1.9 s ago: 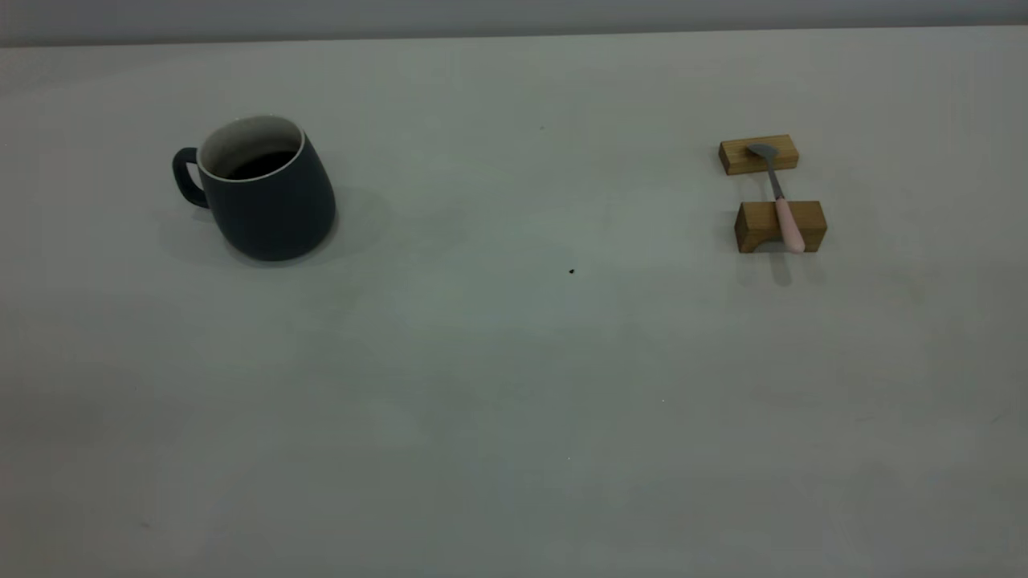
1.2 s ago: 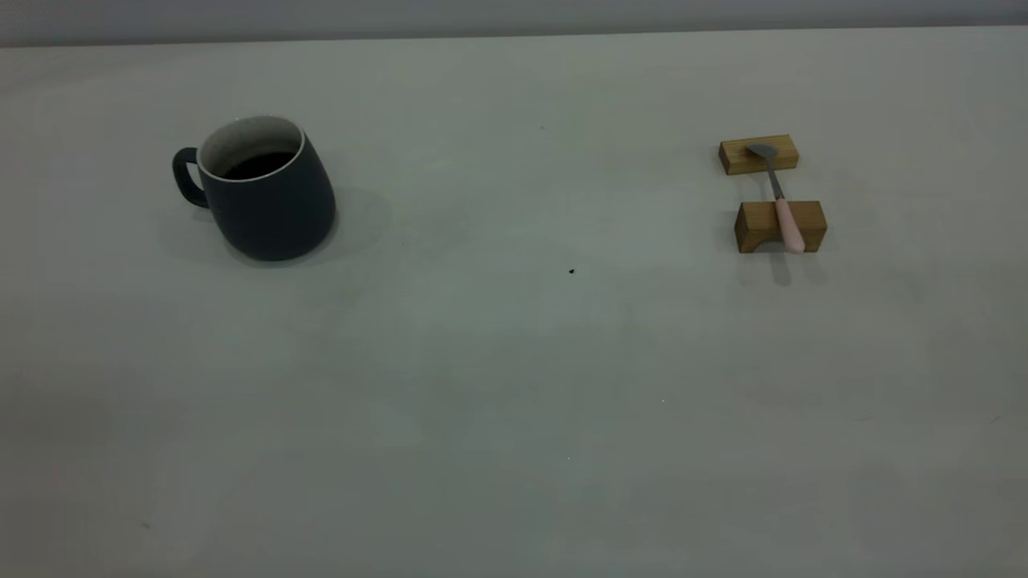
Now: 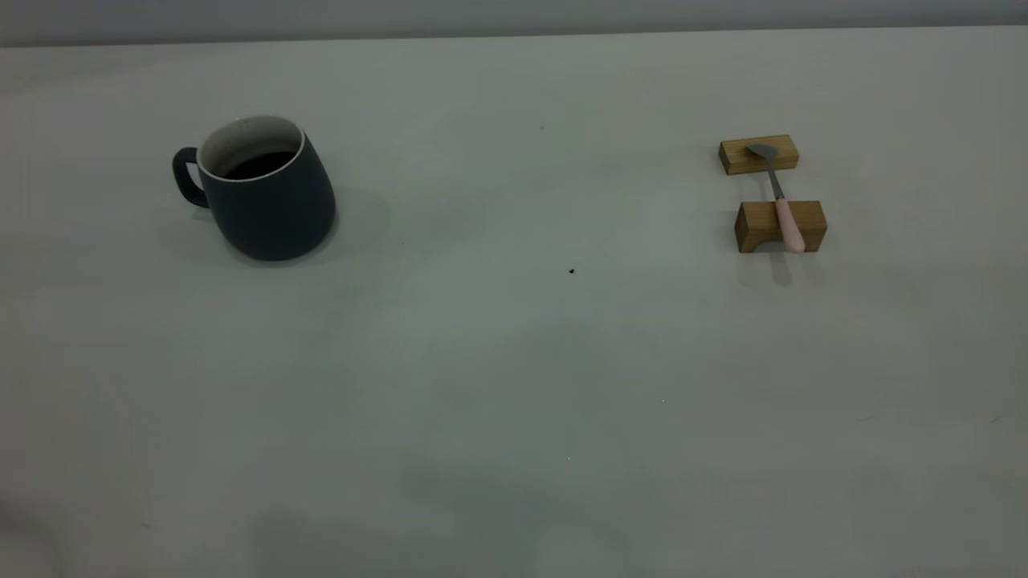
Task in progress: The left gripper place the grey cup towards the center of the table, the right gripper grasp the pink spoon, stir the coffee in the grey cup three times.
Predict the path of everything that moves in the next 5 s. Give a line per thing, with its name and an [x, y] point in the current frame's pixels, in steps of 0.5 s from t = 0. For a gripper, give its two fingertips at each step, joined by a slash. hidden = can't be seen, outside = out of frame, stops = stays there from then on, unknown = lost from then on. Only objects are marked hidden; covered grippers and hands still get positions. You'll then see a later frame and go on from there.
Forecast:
grey cup with coffee: [263, 188] [263, 188] [263, 188] [263, 188] [265, 188] [272, 190] [334, 199] [418, 220] [445, 222] stops
robot's left gripper: outside outside outside [129, 114]/[103, 170] [175, 138]/[151, 185] [210, 150]/[193, 183] [267, 160]/[258, 180] [360, 178]/[352, 199] [385, 179]/[378, 200] [391, 175]/[378, 213] [368, 89]/[353, 151]

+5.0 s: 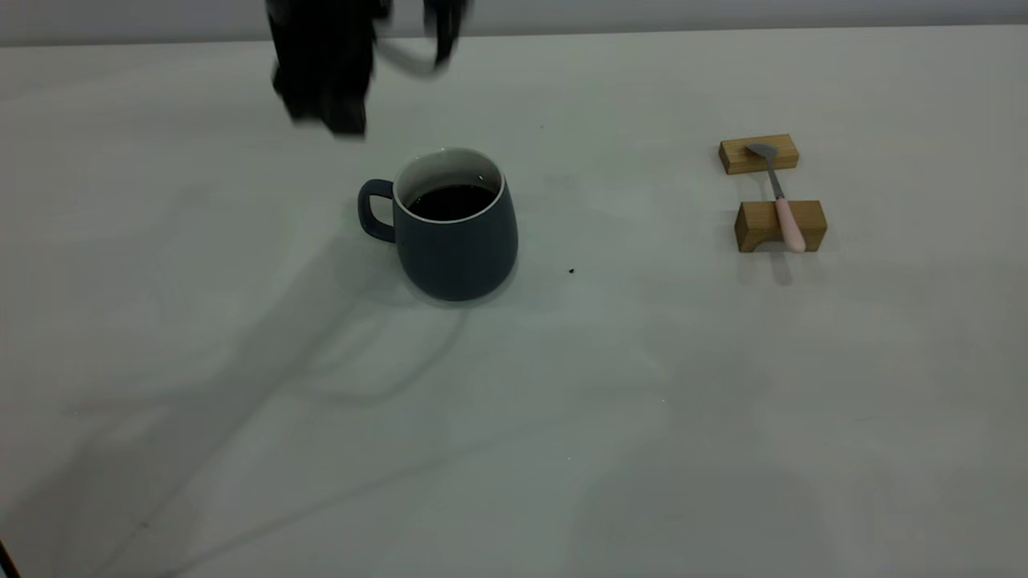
robot's left gripper: [359, 71]/[349, 134] outside outside outside outside outside outside outside outside stops

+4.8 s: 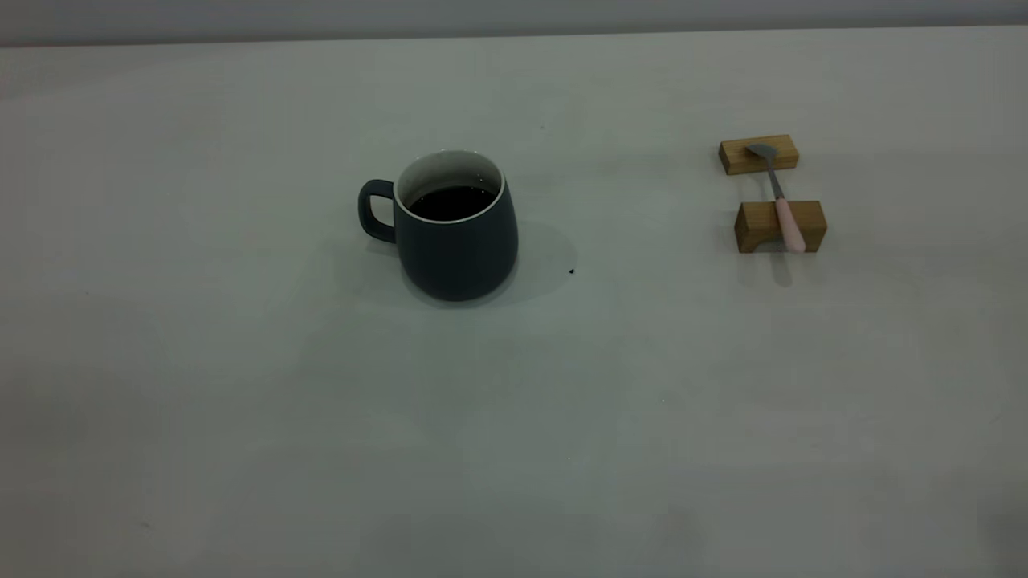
pink-handled spoon: [779, 199] [779, 199] [779, 199] [779, 199] [779, 199] [785, 150] [794, 85] hidden [440, 8] [434, 110] [450, 163]
robot's right gripper: outside [974, 103]/outside [802, 211]/[872, 199] [786, 236]/[851, 225] [777, 244]/[840, 234] [795, 246]/[812, 243] [754, 74]/[772, 79] outside outside [381, 45]/[381, 61] [410, 115]/[409, 130]

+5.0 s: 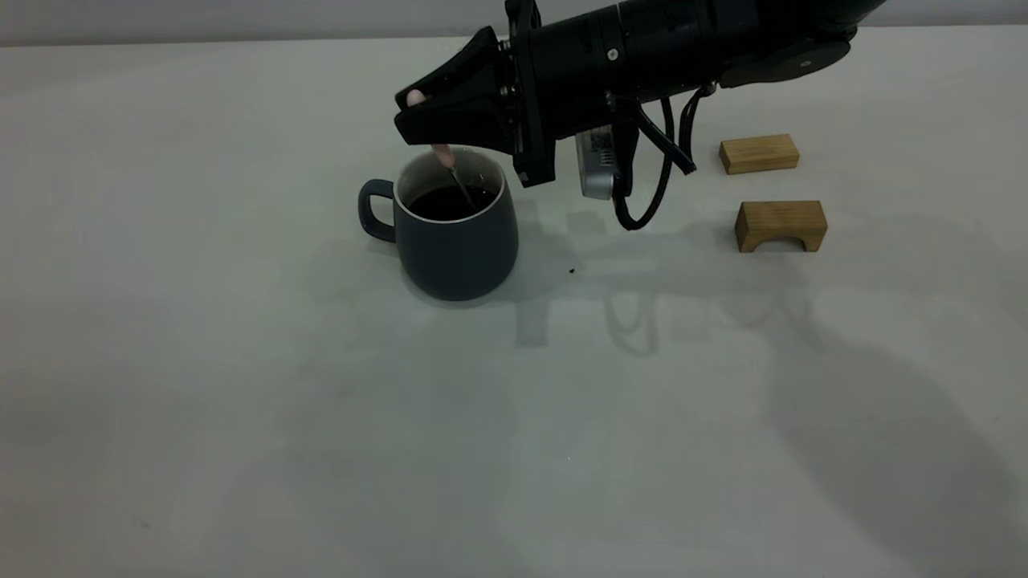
pink-handled spoon: [451, 167] [447, 147] [467, 159] [429, 162] [444, 178] [446, 163] [452, 175] [458, 189] [443, 203] [431, 214] [431, 214]
robot's right gripper: [409, 113]/[408, 128] [404, 89]/[404, 104] [435, 108]/[435, 121] [388, 104]/[388, 120] [412, 130]/[413, 143] [405, 104]/[406, 119] [401, 147]/[403, 162] [412, 137]/[417, 158] [430, 164]/[469, 241] outside/[632, 11] outside

